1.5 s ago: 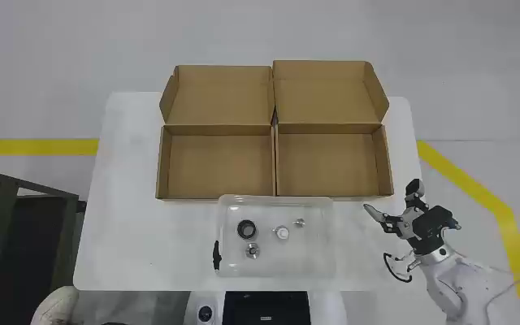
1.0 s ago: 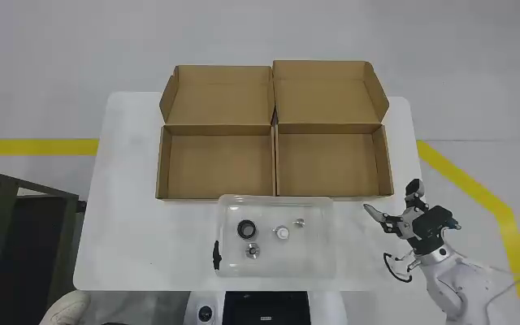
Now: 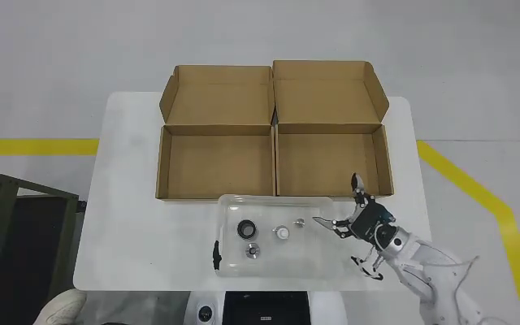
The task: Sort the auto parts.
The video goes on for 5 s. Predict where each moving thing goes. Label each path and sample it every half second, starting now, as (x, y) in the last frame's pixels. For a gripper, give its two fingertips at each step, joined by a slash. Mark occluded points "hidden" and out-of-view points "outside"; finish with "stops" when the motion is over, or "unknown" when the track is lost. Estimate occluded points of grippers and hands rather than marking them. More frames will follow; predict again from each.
small white plastic bottle: (281, 233) (281, 233) (281, 233) (281, 233) (281, 233) (281, 228) (288, 209) (299, 184) (304, 172) (308, 161) (311, 141)
robot's right gripper: (312, 222)/(347, 176) (285, 253)/(307, 198) (271, 266)/(286, 209) (271, 256)/(282, 213) (273, 238)/(276, 224) (272, 235)/(276, 220) (276, 219)/(281, 204) (306, 180)/(311, 167) (314, 172)/(320, 158) (300, 163)/(308, 152) (302, 140)/(311, 132)

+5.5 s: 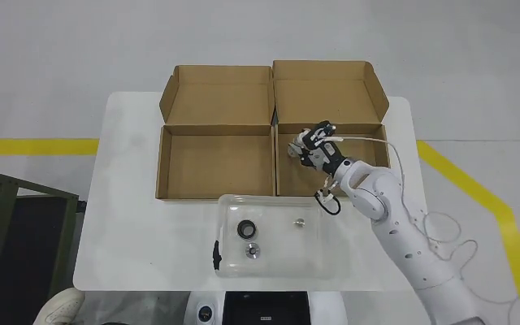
small yellowish part with silver cap: (299, 223) (299, 223) (299, 223) (299, 223) (299, 223) (299, 223) (299, 223) hidden hidden (286, 230) (287, 214)
robot's right gripper: (290, 144)/(299, 136) (281, 154)/(301, 135) (283, 170)/(318, 131) (283, 241)/(301, 184) (286, 266)/(295, 208) (292, 262)/(300, 208) (292, 250)/(300, 207) (293, 235)/(296, 216) (289, 231)/(291, 223) (280, 235)/(282, 225) (284, 220)/(285, 209)

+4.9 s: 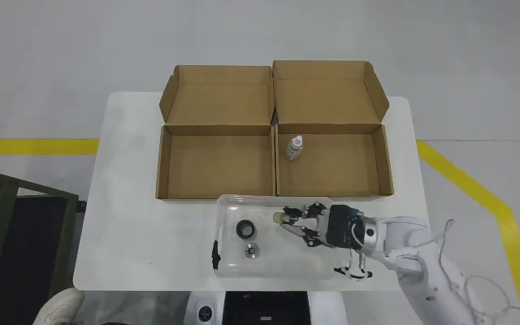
small yellowish part with silver cap: (284, 218) (298, 199) (302, 184) (307, 173) (309, 169) (309, 165) stops
robot's right gripper: (280, 224)/(282, 213) (298, 204)/(300, 193) (305, 187)/(307, 178) (299, 174)/(303, 167) (301, 170)/(305, 164) (301, 164)/(306, 159) (301, 164)/(306, 158) (298, 168)/(313, 149) (282, 197)/(301, 161) (253, 238)/(266, 191) (242, 251)/(251, 205)

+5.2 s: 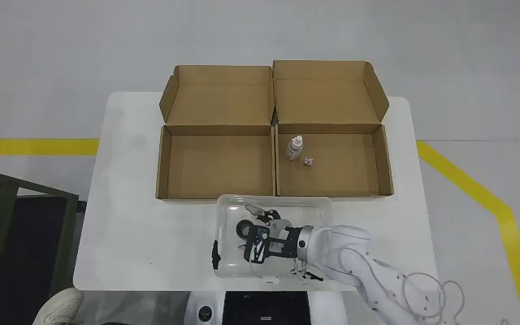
black cylindrical bushing: (245, 229) (245, 229) (245, 227) (240, 225) (242, 224) (248, 221) (257, 206) (267, 185) (275, 175) (275, 175) (265, 168)
robot's right gripper: (240, 251)/(249, 206) (242, 246)/(251, 205) (239, 243)/(246, 205) (237, 236)/(241, 213) (236, 238)/(240, 214) (241, 240)/(245, 213) (251, 219)/(256, 193) (261, 197)/(266, 174) (268, 186)/(273, 165) (268, 186)/(273, 165) (265, 181)/(272, 161)

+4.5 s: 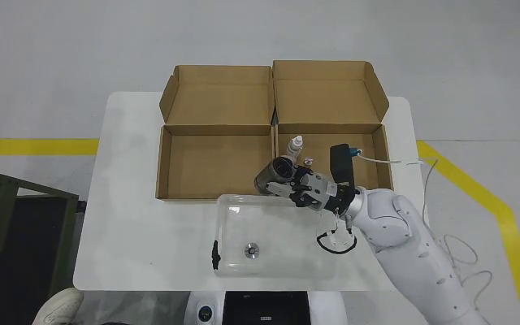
black cylindrical bushing: (275, 175) (265, 168) (255, 160) (248, 153) stops
robot's right gripper: (268, 186)/(273, 165) (265, 181)/(272, 161) (245, 166)/(256, 148) (234, 159)/(247, 142) (233, 152)/(247, 137) (237, 151)/(251, 137) (238, 151)/(252, 136) (227, 160)/(259, 126) (211, 181)/(240, 132) (220, 237)/(234, 171) (239, 264)/(245, 200)

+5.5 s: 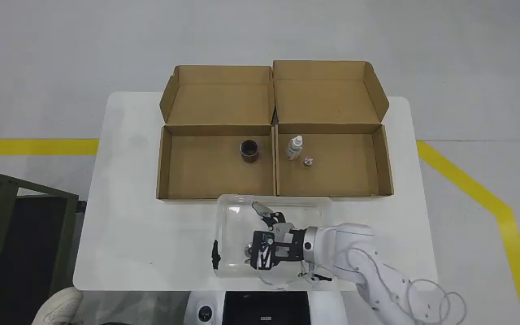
silver metal cylindrical part: (252, 250) (252, 250) (252, 250) hidden (247, 236) (244, 219) (248, 197) (251, 178) (252, 175) (252, 172) (253, 169)
robot's right gripper: (247, 265)/(253, 207) (250, 271)/(254, 215) (248, 271)/(250, 221) (246, 256)/(246, 241) (241, 245)/(243, 229) (237, 230)/(239, 212) (250, 200)/(252, 183) (244, 182)/(249, 166) (241, 176)/(248, 162) (242, 173)/(248, 160) (246, 172)/(252, 160)

